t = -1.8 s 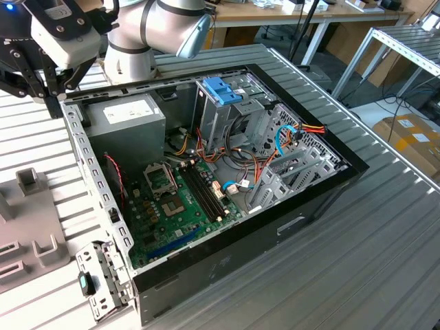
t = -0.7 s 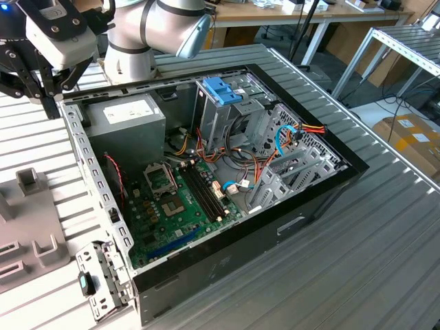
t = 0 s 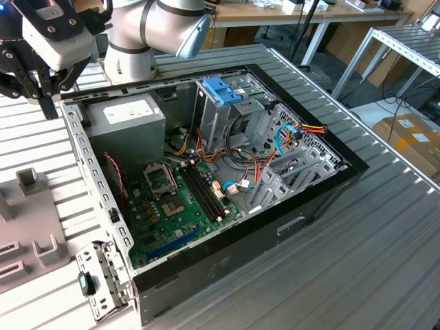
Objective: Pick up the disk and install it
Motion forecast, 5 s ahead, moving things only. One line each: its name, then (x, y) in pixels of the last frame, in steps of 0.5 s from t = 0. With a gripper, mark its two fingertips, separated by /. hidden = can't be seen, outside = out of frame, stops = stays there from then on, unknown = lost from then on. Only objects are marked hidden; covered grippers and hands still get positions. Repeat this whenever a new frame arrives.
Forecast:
gripper: (52, 120)/(52, 120) (51, 120)/(51, 120) (50, 120)/(49, 120) (49, 120)/(48, 120) (47, 121)/(47, 121) (46, 121)/(45, 121) (44, 121)/(44, 121) (43, 122)/(42, 122) (39, 122)/(39, 122) (34, 123)/(34, 124) (33, 124)/(32, 124)

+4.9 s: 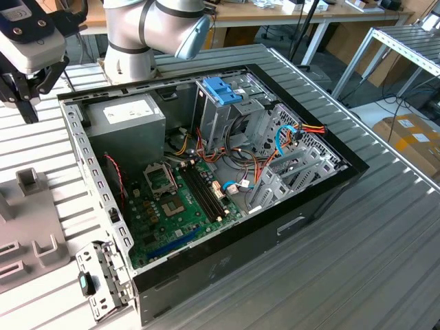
gripper: (33, 124)/(32, 124) (32, 124)/(31, 124) (30, 124)/(29, 124) (28, 125)/(28, 125) (27, 125)/(26, 125) (25, 125)/(25, 126) (22, 126)/(22, 126) (20, 127)/(19, 127) (19, 127)/(18, 127) stops

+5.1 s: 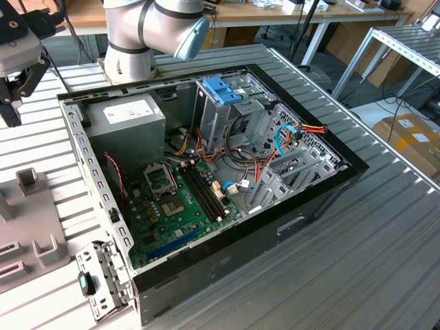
gripper: (16, 127)/(16, 128) (15, 128)/(14, 128) (13, 128)/(12, 128) (11, 128)/(11, 129) (10, 129)/(10, 129) (9, 129)/(8, 129) (8, 129)/(7, 129) (7, 129)/(6, 130) (5, 130)/(5, 130) stops

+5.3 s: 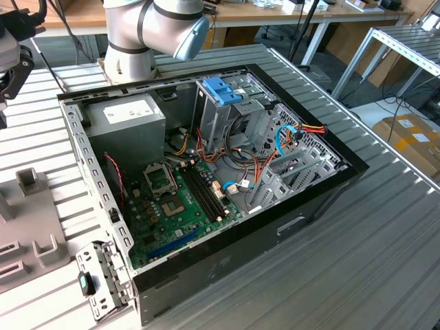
gripper: (2, 131)/(1, 131) (0, 131)/outside outside outside outside outside outside outside outside stops

